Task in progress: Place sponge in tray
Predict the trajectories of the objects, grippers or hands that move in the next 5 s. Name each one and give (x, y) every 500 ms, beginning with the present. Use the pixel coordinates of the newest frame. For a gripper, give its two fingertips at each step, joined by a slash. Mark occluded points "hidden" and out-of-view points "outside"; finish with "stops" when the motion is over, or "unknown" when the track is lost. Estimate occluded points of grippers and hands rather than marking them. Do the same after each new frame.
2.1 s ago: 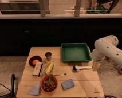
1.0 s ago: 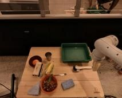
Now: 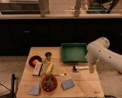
robot's right gripper: (91, 73)/(86, 59) (88, 74)/(82, 60) (87, 74)/(79, 61) (85, 76)/(77, 63) (83, 78)/(74, 65) (81, 80)/(72, 68) (80, 81)/(69, 70) (79, 83)/(68, 72) (78, 86)/(67, 75) (77, 87)/(66, 76) (77, 89)/(66, 78)

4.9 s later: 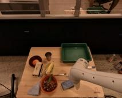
robot's right gripper: (77, 88)/(66, 77) (76, 89)/(65, 79) (76, 90)/(65, 80) (75, 90)/(65, 80) (75, 91)/(65, 81) (75, 91)/(65, 81) (76, 91)/(65, 81) (76, 91)/(66, 81) (76, 91)/(66, 81) (74, 89)/(67, 82) (71, 86)/(70, 84)

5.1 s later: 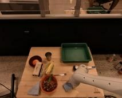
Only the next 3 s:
blue-gray rectangular sponge: (69, 86) (72, 84) (72, 80) (72, 76) (72, 72) (73, 68) (73, 64)
robot's right gripper: (71, 86)/(70, 85) (73, 83)/(72, 83) (75, 81)/(74, 80) (77, 78)/(76, 77) (76, 73)/(75, 73) (75, 69)/(74, 68) (74, 65)/(73, 64)

